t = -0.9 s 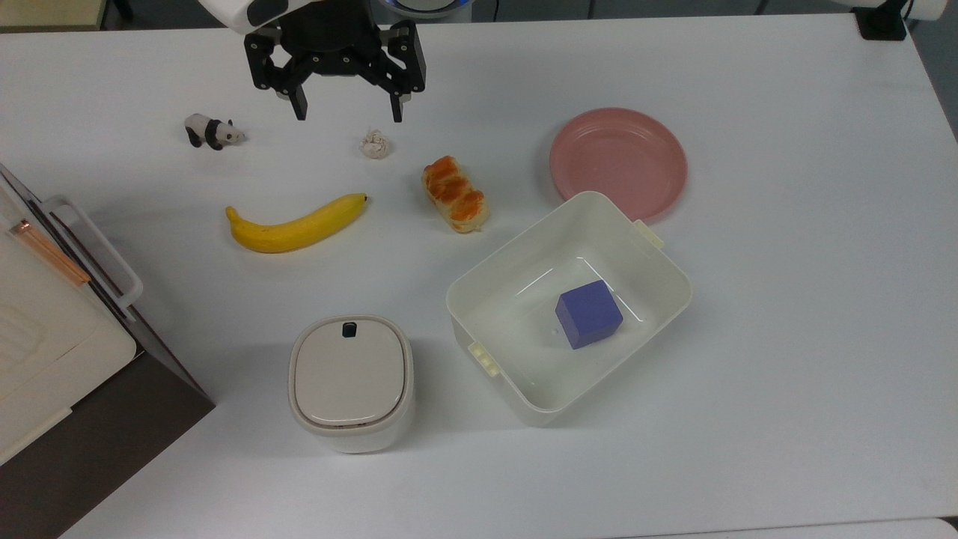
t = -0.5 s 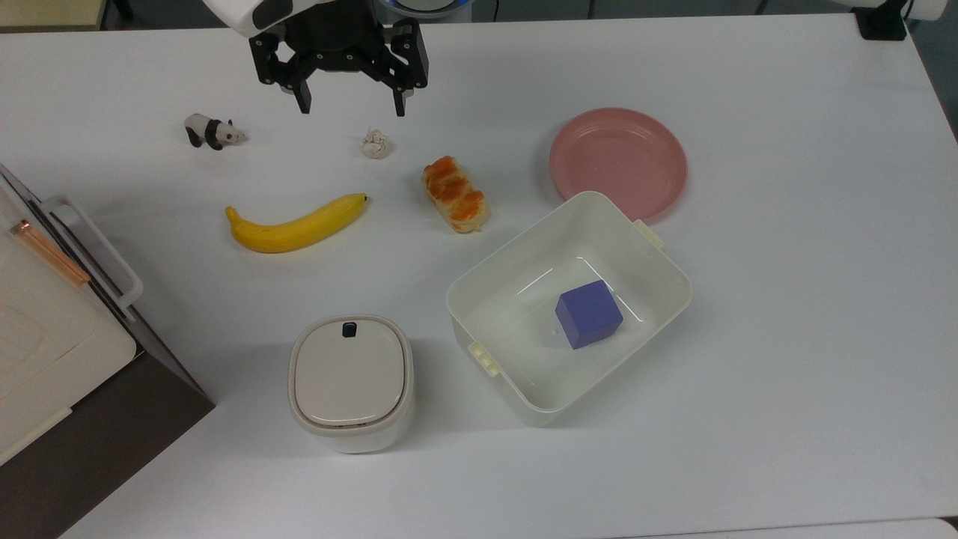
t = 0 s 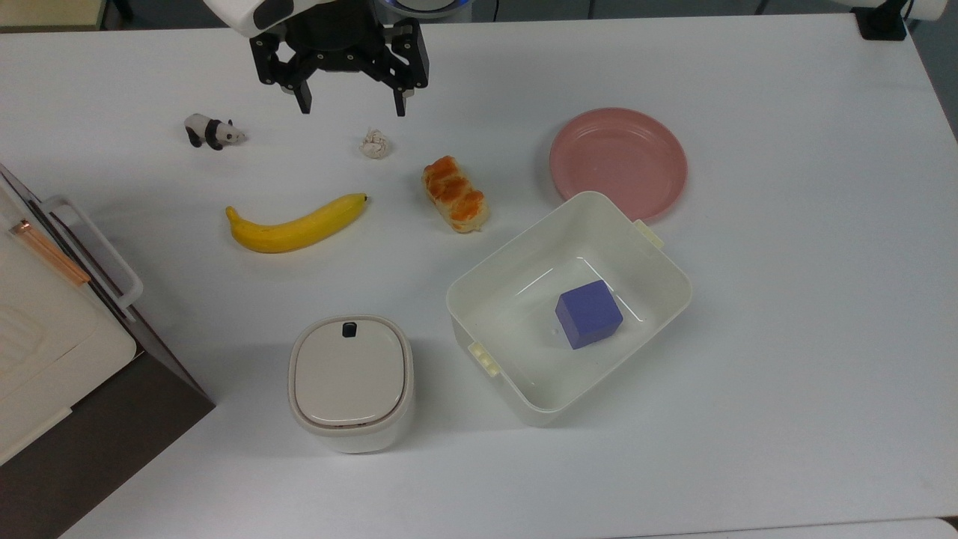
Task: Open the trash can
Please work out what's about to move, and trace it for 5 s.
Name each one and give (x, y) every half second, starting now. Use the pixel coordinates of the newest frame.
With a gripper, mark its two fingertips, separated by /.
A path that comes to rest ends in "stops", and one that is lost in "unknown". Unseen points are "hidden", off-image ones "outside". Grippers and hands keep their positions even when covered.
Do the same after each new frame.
gripper: (312, 109)/(398, 111) (315, 109)/(401, 112) (314, 109)/(400, 112) (314, 109)/(400, 112) (314, 110)/(400, 113) (314, 111)/(399, 113) (345, 158)/(373, 158) (356, 234)/(357, 234) (347, 282)/(348, 282) (355, 314)/(356, 315) (351, 321)/(351, 321)

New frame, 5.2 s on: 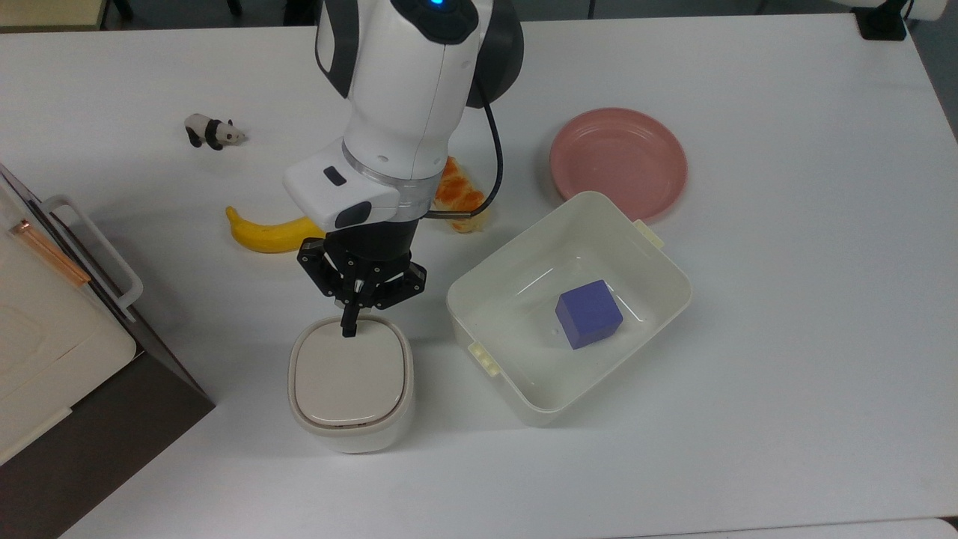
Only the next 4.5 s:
gripper: (348, 325)/(349, 325) (340, 336)/(341, 336) (337, 338)/(337, 338) (336, 338)/(337, 338) (335, 338)/(336, 338) (329, 325)/(330, 326) (351, 247)/(352, 247) (386, 161)/(388, 161) (361, 138)/(408, 140) (342, 130)/(429, 132)

